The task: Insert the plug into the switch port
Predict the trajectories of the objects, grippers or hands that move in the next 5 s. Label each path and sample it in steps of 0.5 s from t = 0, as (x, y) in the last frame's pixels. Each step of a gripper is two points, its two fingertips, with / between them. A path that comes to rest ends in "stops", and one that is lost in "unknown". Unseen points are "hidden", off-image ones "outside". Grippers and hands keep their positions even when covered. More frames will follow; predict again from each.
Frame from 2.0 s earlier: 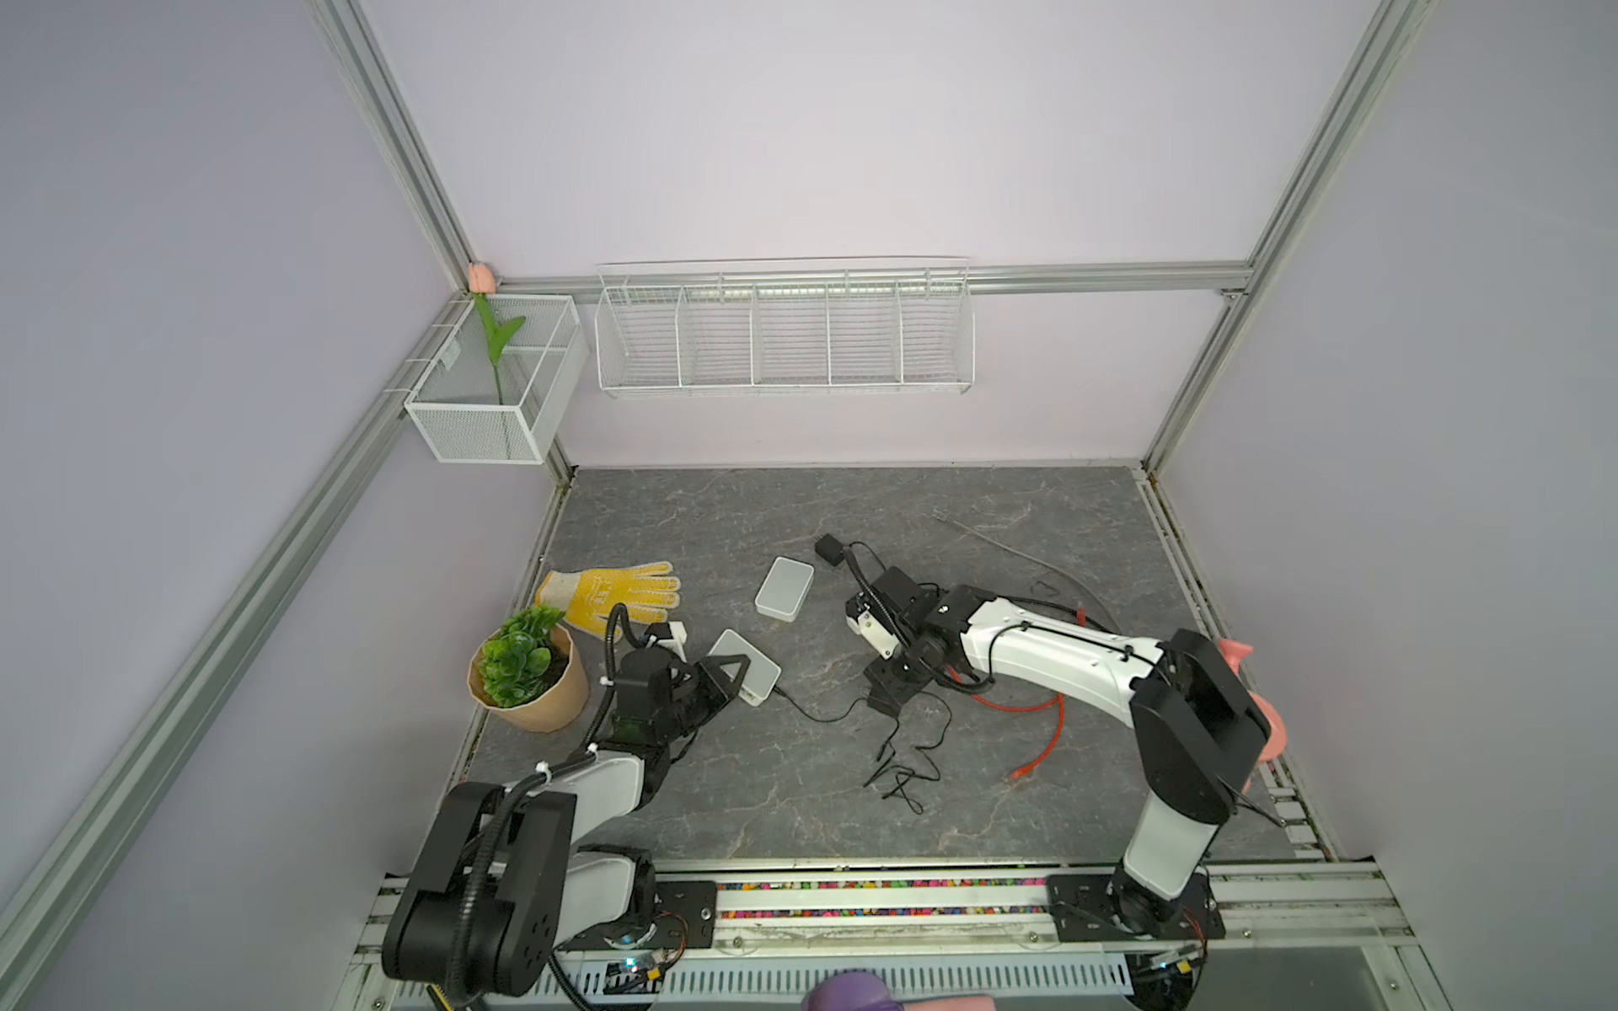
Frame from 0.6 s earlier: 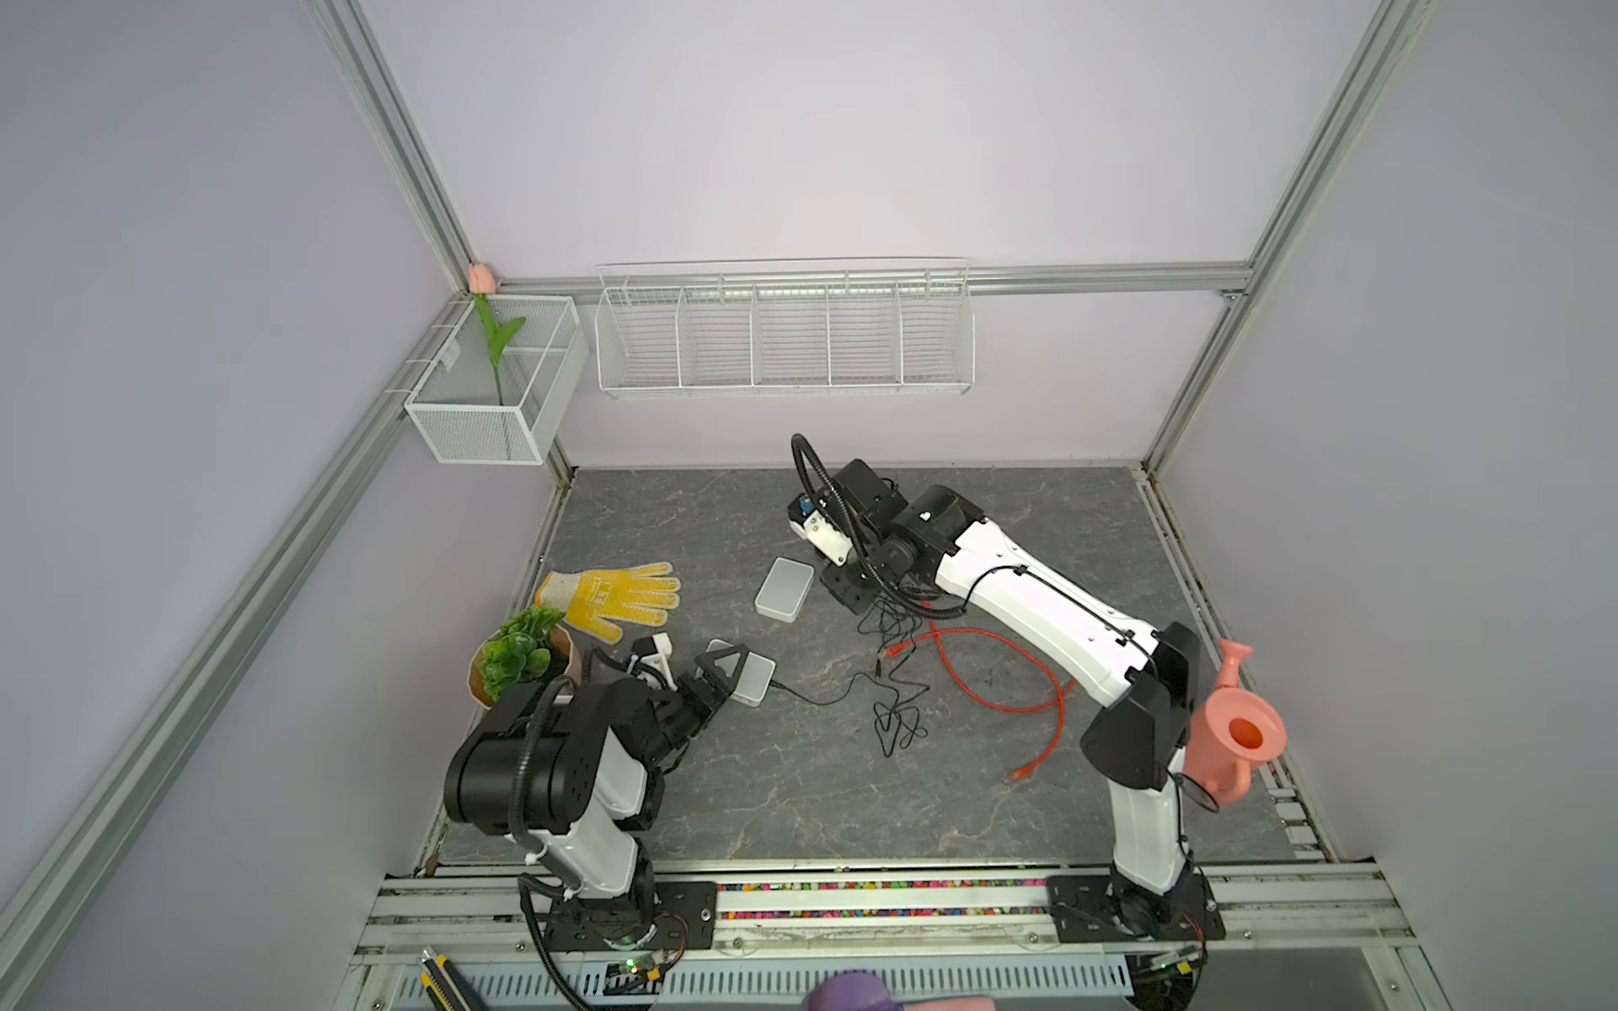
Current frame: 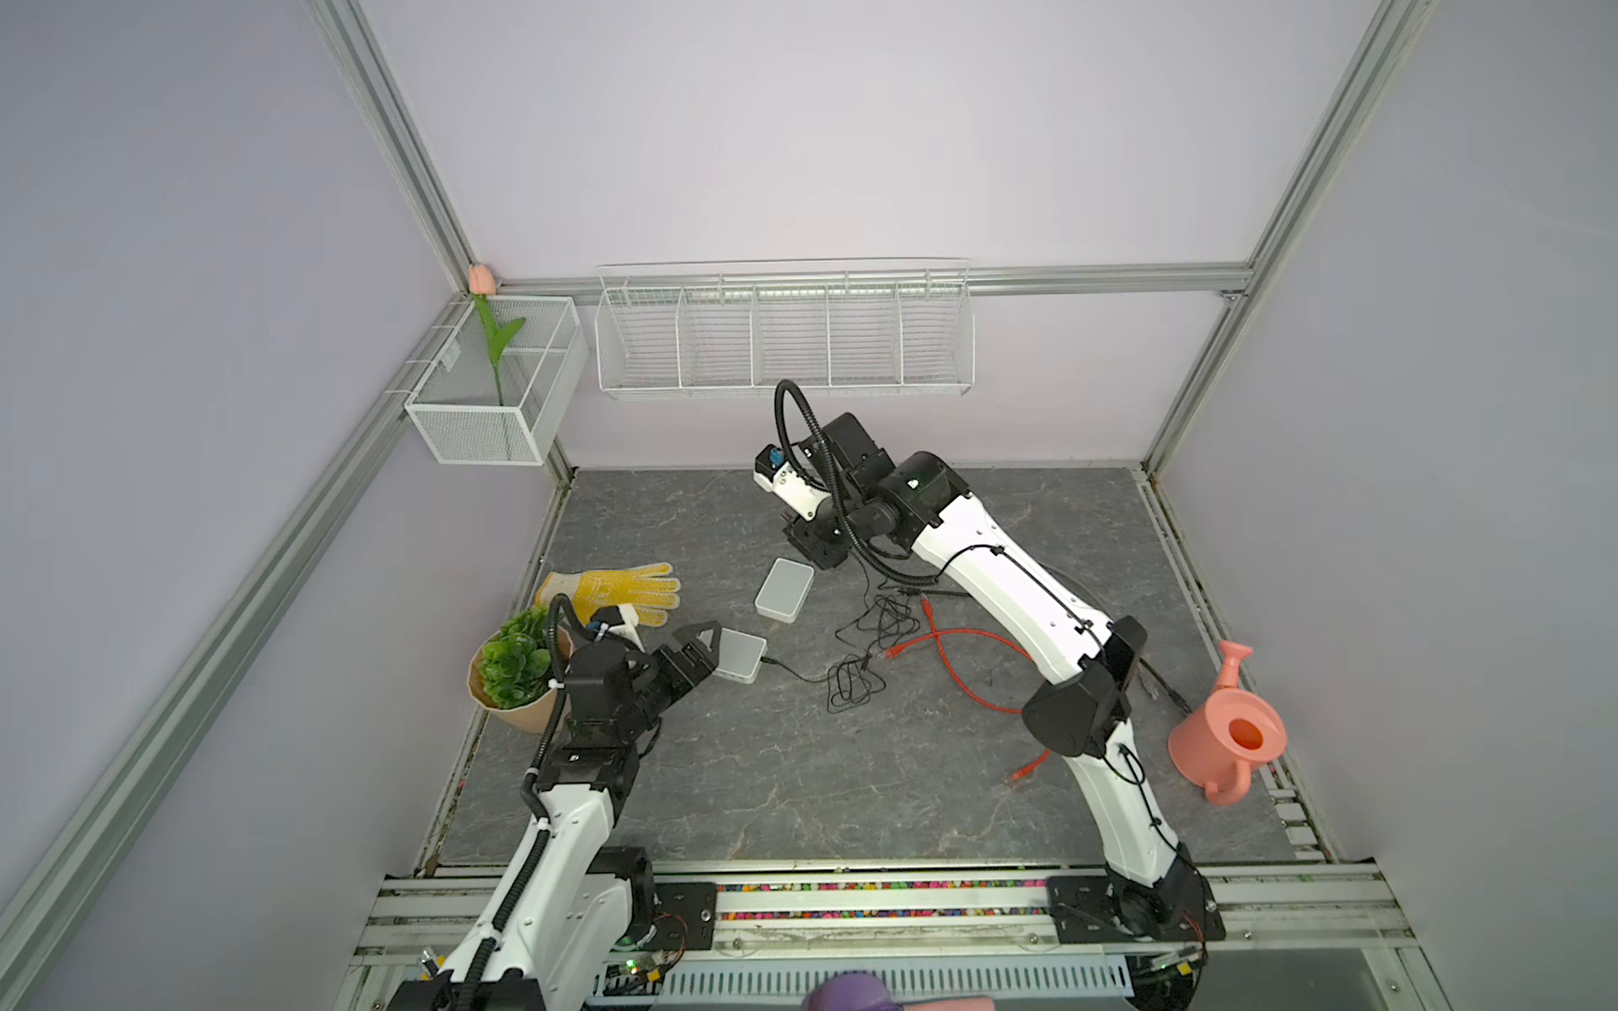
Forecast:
black power adapter: (809, 541) (760, 475) (730, 467) (731, 527) (735, 554) (733, 573) stops
robot's left gripper: (677, 657)/(716, 625) (675, 645)/(715, 622) (661, 611)/(709, 604) (658, 618)/(708, 608) (657, 618)/(707, 608) (655, 624)/(706, 611) (661, 629)/(710, 610) (674, 622)/(722, 596) (715, 605)/(756, 590) (717, 629)/(750, 618) (711, 664)/(743, 652)
robot's right gripper: (795, 537)/(805, 525) (732, 476)/(744, 465) (709, 464)/(719, 457) (712, 509)/(722, 504) (726, 559)/(736, 552) (726, 574)/(739, 564) (725, 589)/(756, 561) (801, 538)/(834, 505) (911, 639)/(925, 624) (926, 630)/(939, 618) (894, 655)/(909, 634)

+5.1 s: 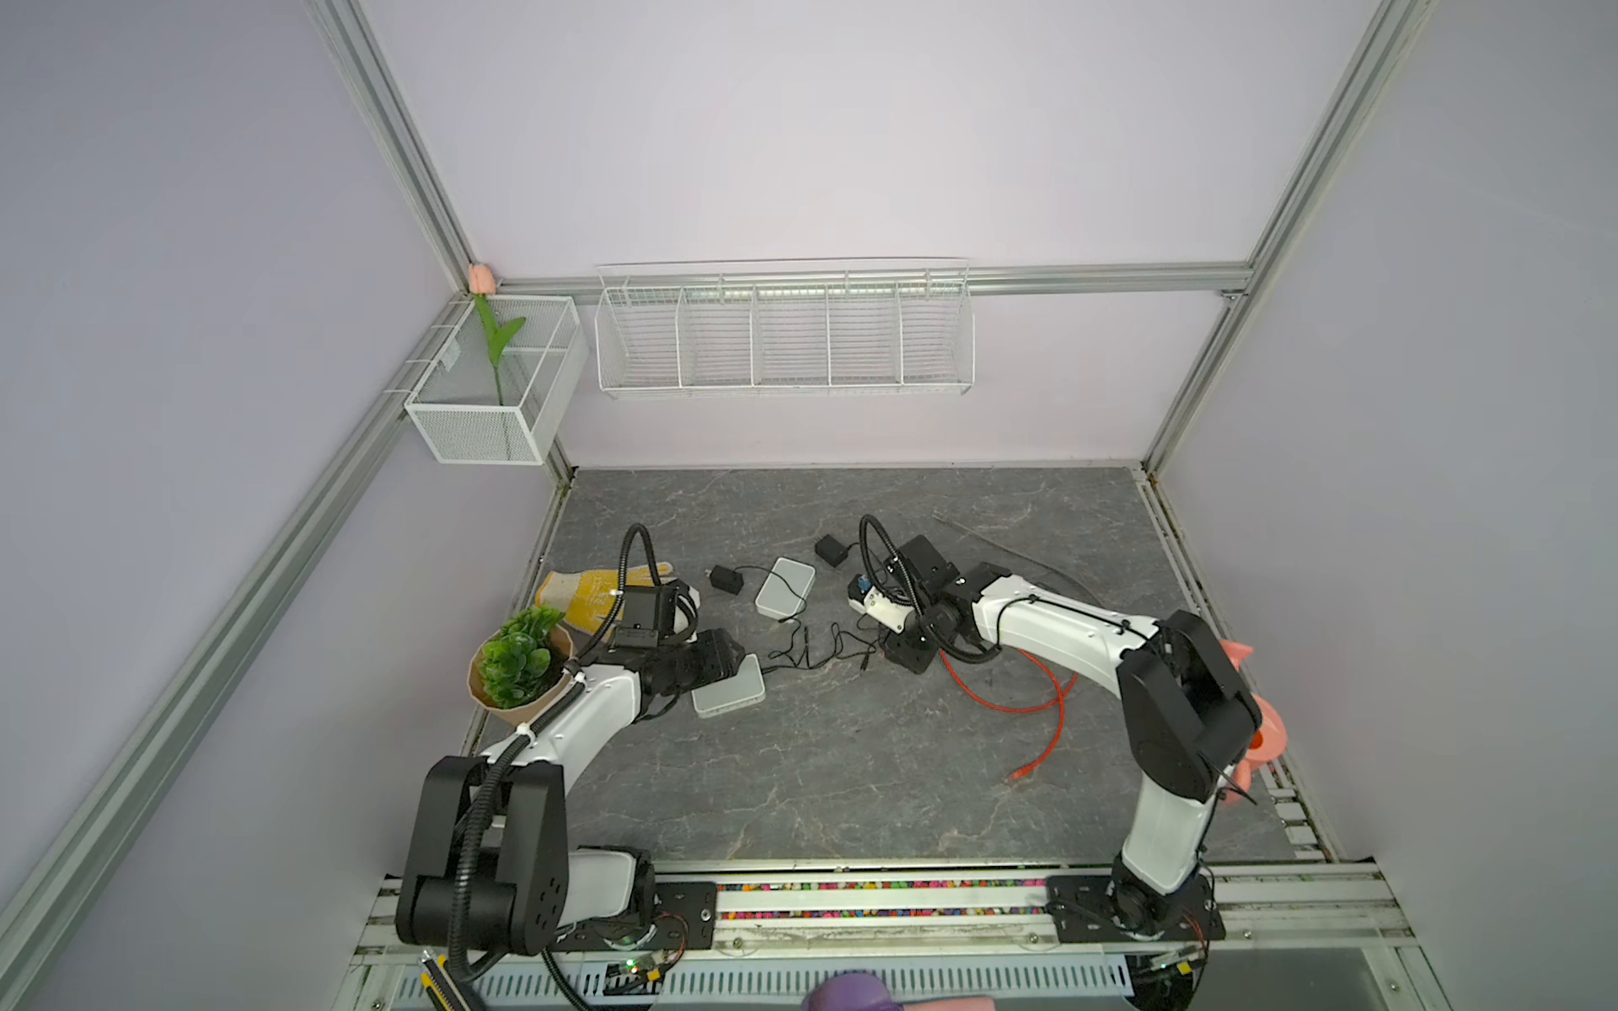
white network switch: (728, 685) (728, 685) (731, 693) (742, 715) (755, 730) (766, 738) stops
red ethernet cable: (1004, 687) (1004, 687) (1004, 687) (1004, 687) (1007, 698) (1010, 723) (979, 763) (957, 737) (953, 708) stops
robot's left gripper: (711, 664)/(743, 653) (714, 639)/(746, 627) (718, 664)/(748, 652) (734, 690)/(763, 678) (744, 700)/(773, 688) (766, 701)/(793, 690) (768, 653)/(797, 643) (820, 625)/(848, 622) (852, 591)/(874, 587) (803, 600)/(827, 596) (748, 620)/(775, 612)
robot's right gripper: (890, 657)/(904, 635) (891, 657)/(902, 635) (890, 658)/(897, 638) (892, 659)/(897, 640) (892, 657)/(896, 636) (898, 664)/(902, 652) (919, 679)/(921, 674) (912, 615)/(914, 609) (908, 585)/(911, 578) (955, 572)/(958, 567) (929, 613)/(945, 589)

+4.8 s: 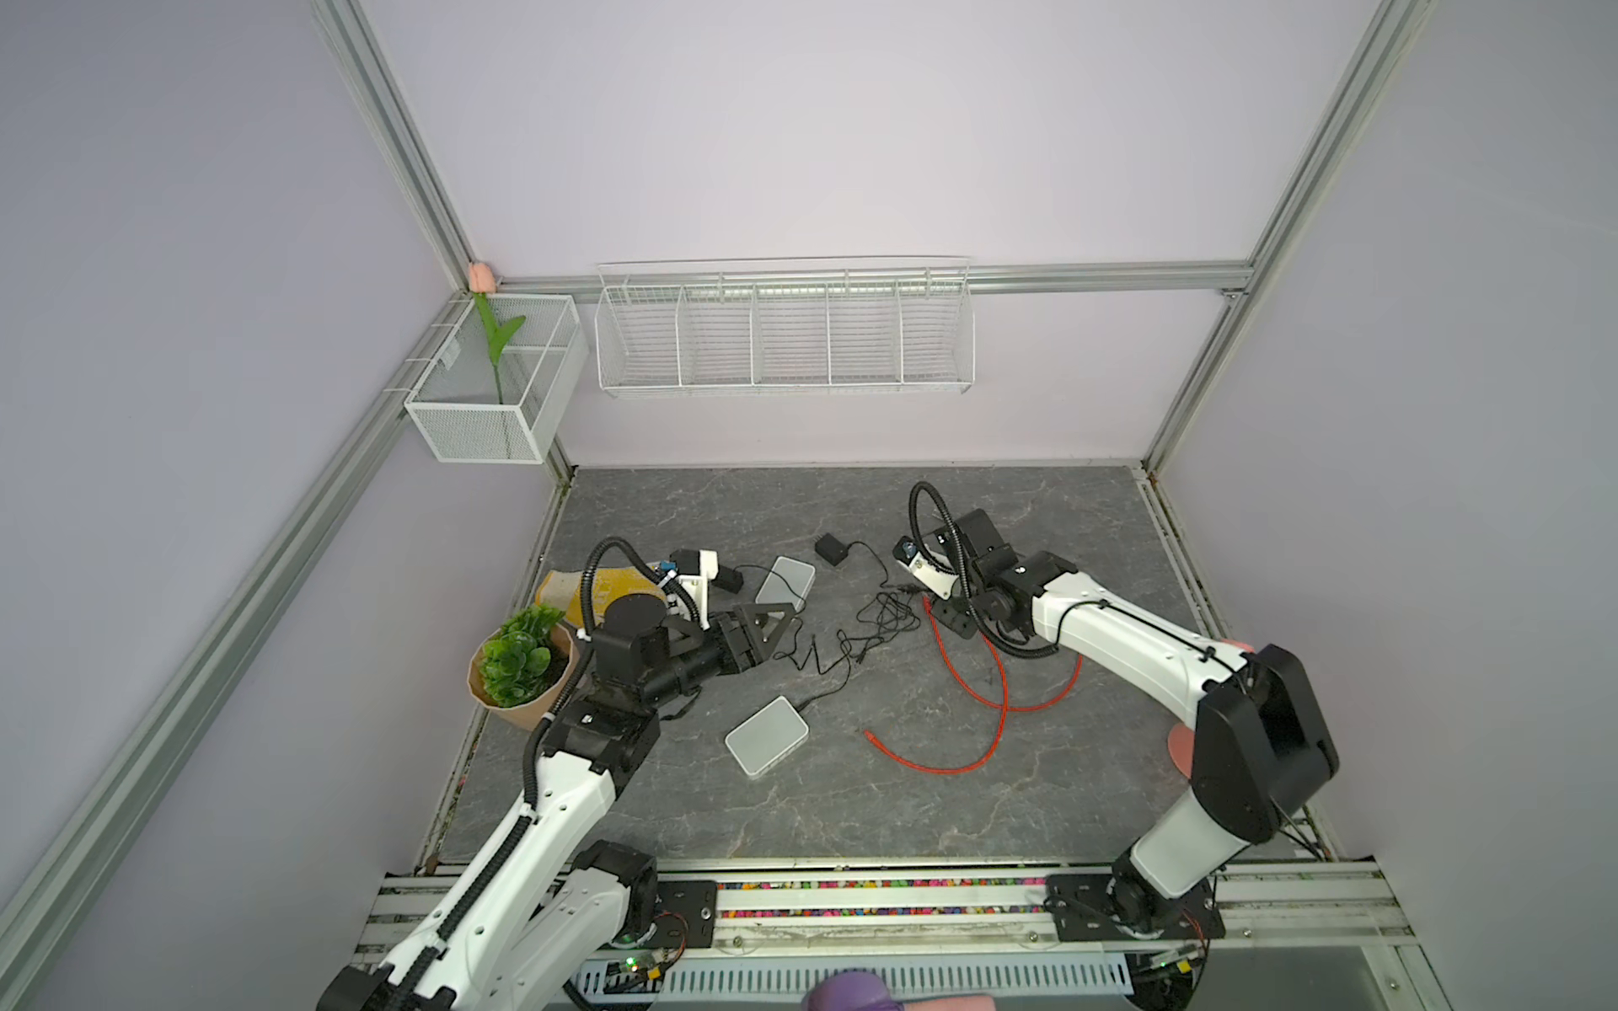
red ethernet cable: (956, 703) (956, 703) (956, 703) (956, 703) (933, 693) (929, 686) (928, 685) (929, 679) stops
robot's left gripper: (764, 616)/(790, 609) (744, 644)/(770, 634) (738, 670)/(764, 662) (748, 680)/(774, 670) (813, 686)/(838, 679) (844, 668)/(858, 664) (851, 671)/(860, 669) stops
robot's right gripper: (943, 604)/(955, 586) (884, 703)/(896, 677) (867, 754)/(875, 737) (875, 733)/(877, 729) (863, 688)/(865, 684) (858, 686)/(860, 681) (858, 686)/(860, 682) (857, 698)/(868, 676) (920, 694)/(938, 642) (898, 706)/(903, 669) (879, 712)/(880, 682)

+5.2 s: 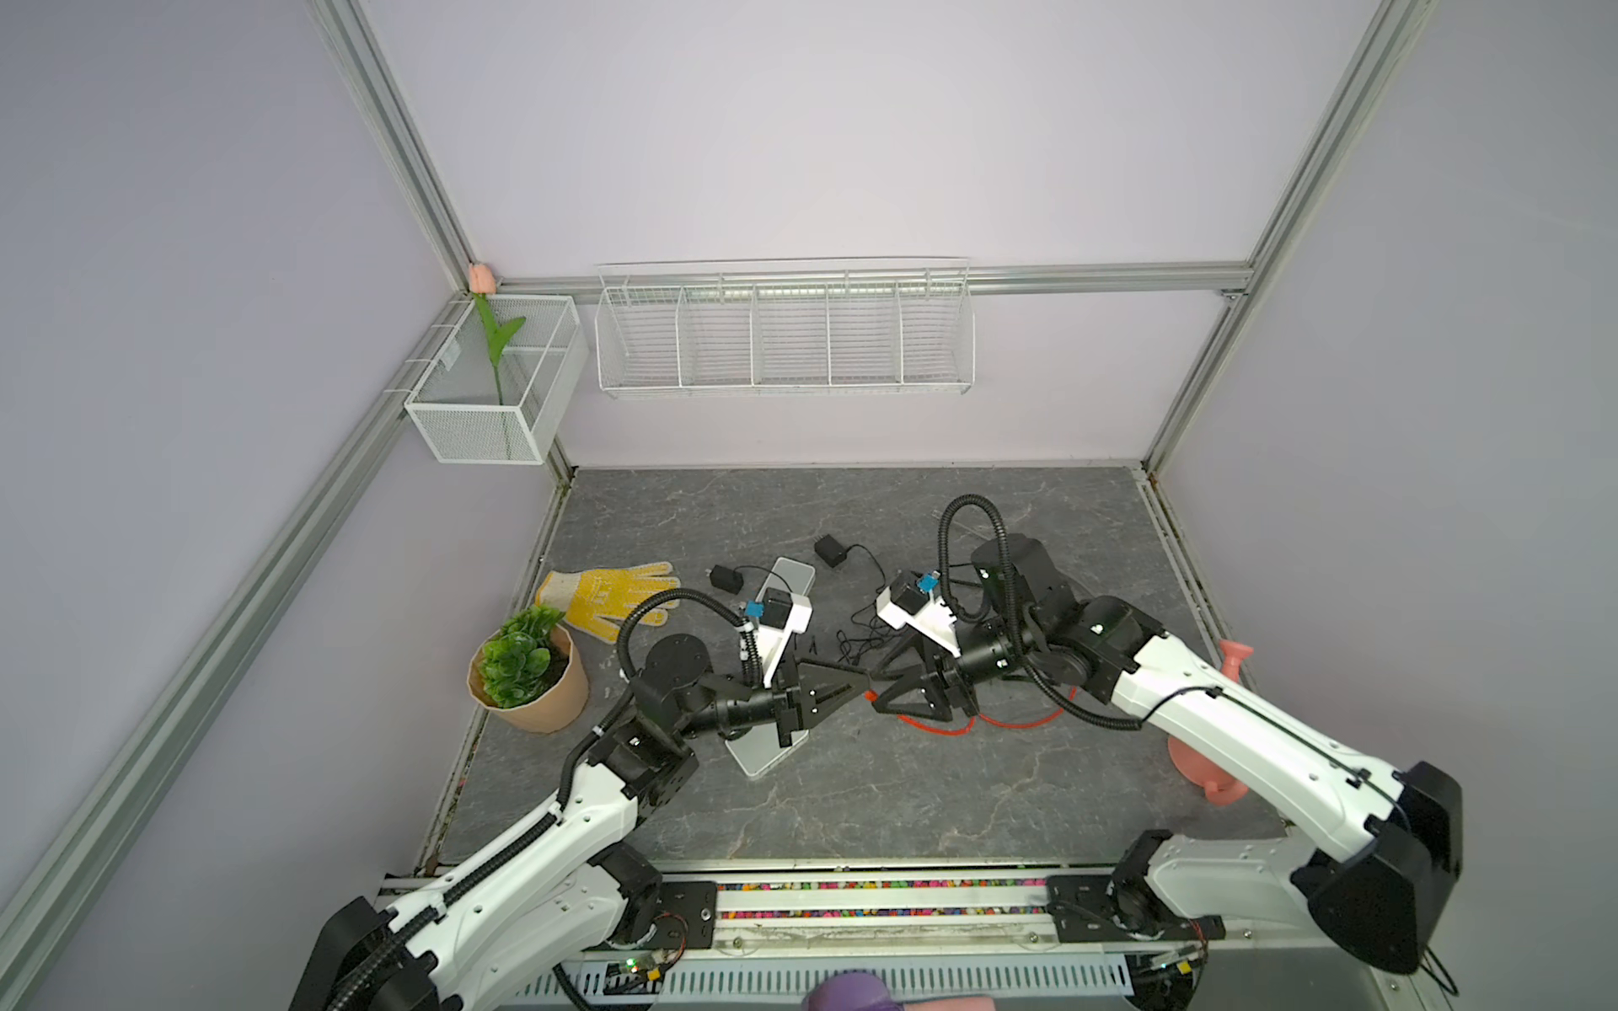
red ethernet cable: (938, 675) (940, 673) (936, 681) (928, 703) (923, 714) (918, 716) stops
robot's left gripper: (863, 675)/(865, 680) (863, 672)/(865, 677) (721, 616)/(751, 609) (712, 717)/(738, 700) (734, 736)/(760, 721) (766, 740)/(787, 730) (769, 741)/(789, 731) (766, 744)/(785, 735) stops
robot's right gripper: (875, 707)/(874, 678) (869, 700)/(869, 691) (876, 696)/(879, 690) (860, 768)/(862, 762) (839, 782)/(841, 776) (837, 779)/(840, 773) (834, 785)/(836, 779) (828, 792)/(830, 785) (824, 781)/(826, 775) stops

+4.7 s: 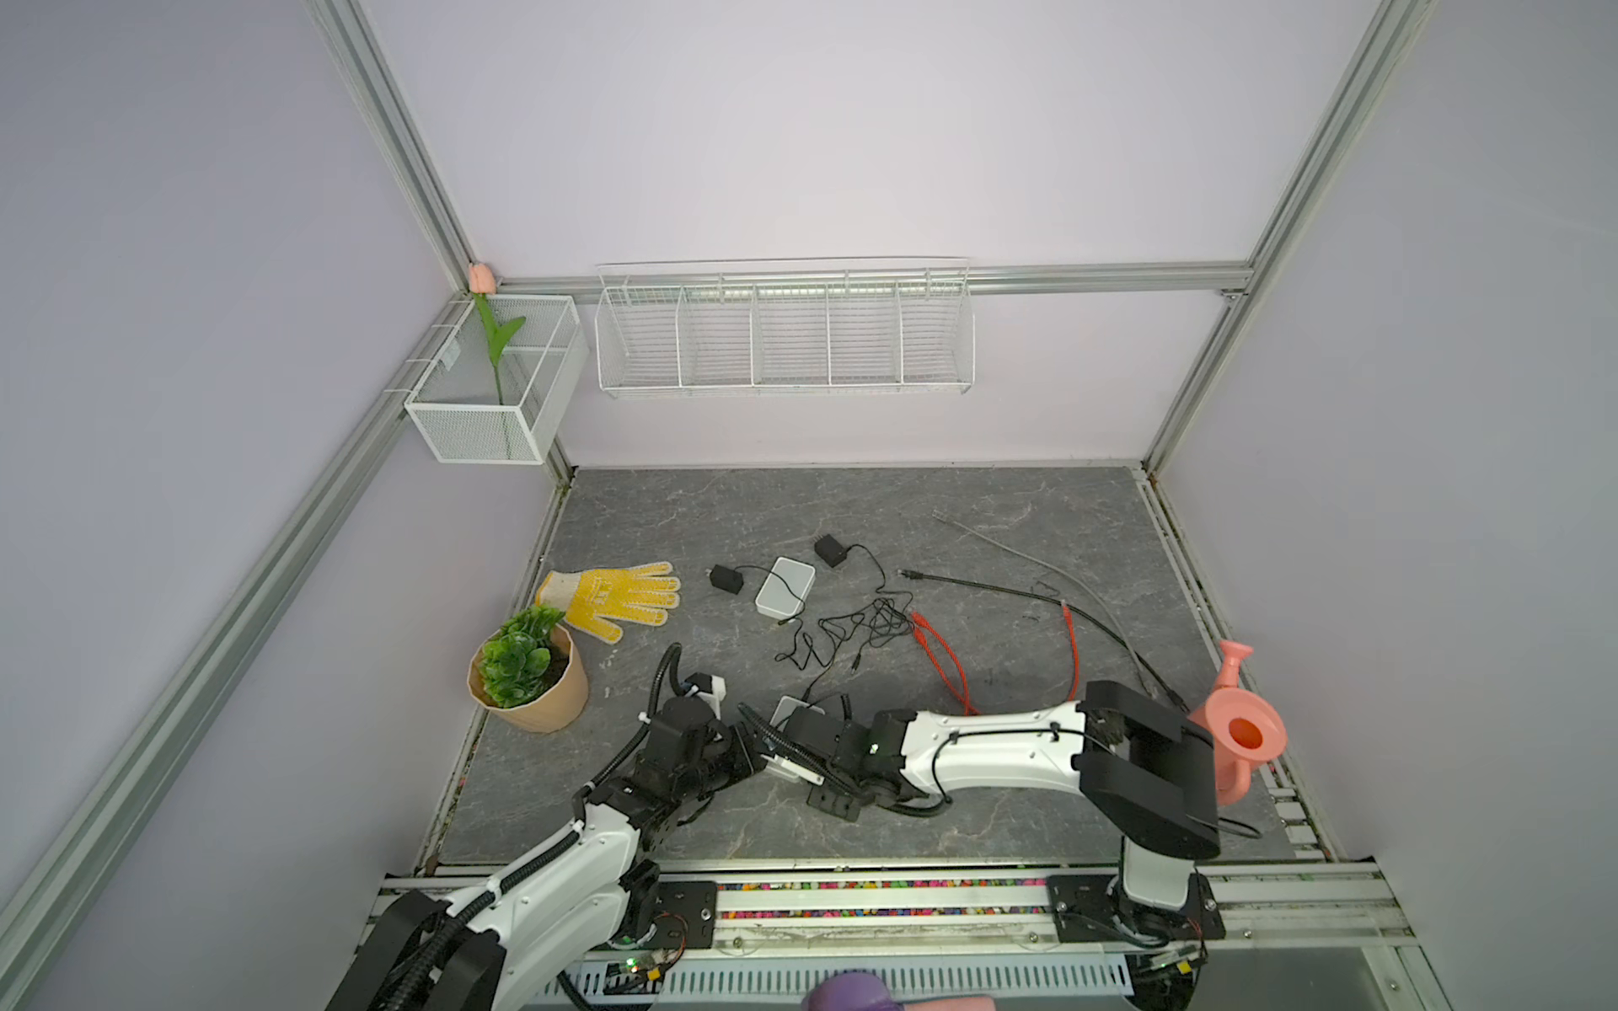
red ethernet cable: (913, 720) (905, 713) (904, 711) (901, 707) (898, 703) (888, 705) stops
robot's left gripper: (761, 746)/(778, 737) (752, 743)/(769, 734) (752, 742)/(769, 734) (752, 738)/(769, 731) (749, 736)/(769, 727) (721, 739)/(748, 723) (731, 664)/(760, 651) (733, 663)/(762, 653) (731, 661)/(760, 652) (725, 657)/(753, 648) (761, 635)/(788, 631)
robot's right gripper: (821, 776)/(823, 770) (811, 770)/(813, 763) (811, 768)/(812, 761) (808, 765)/(810, 758) (804, 761)/(806, 755) (776, 747)/(790, 716) (930, 630)/(960, 617) (957, 696)/(987, 685) (931, 702)/(958, 690) (940, 668)/(942, 667) (948, 623)/(950, 621)

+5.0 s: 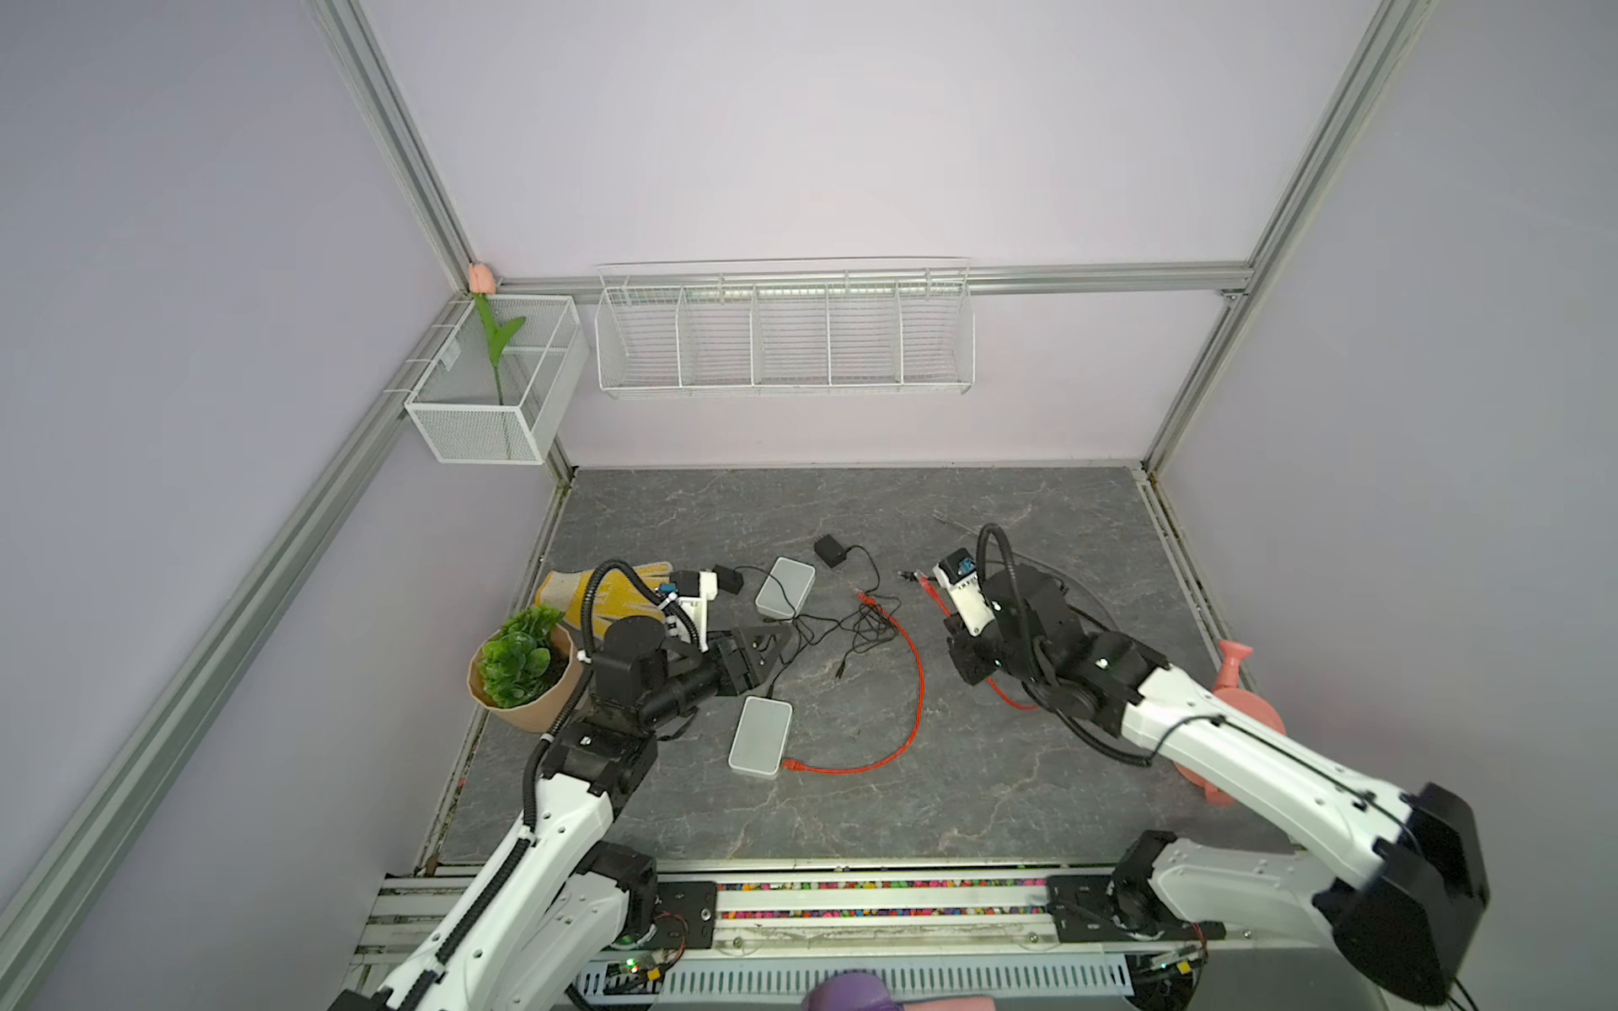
red ethernet cable: (996, 672) (969, 678) (945, 682) (939, 681) (932, 686) (924, 691) (933, 682) (938, 700) (920, 703) stops
robot's left gripper: (761, 635)/(788, 631) (844, 627)/(866, 630) (852, 625)/(870, 627) (861, 622)/(863, 622) (863, 644)/(865, 645) (862, 645)/(864, 647) (808, 630)/(829, 635) (736, 704)/(763, 688) (726, 717)/(749, 704) (738, 723)/(757, 711) (742, 716)/(759, 704)
robot's right gripper: (948, 623)/(950, 621) (906, 666)/(908, 664) (892, 673)/(893, 670) (884, 675)/(896, 658) (872, 662)/(880, 634) (870, 683)/(873, 669) (869, 678)/(871, 673) (851, 752)/(852, 746) (822, 749)/(823, 743) stops

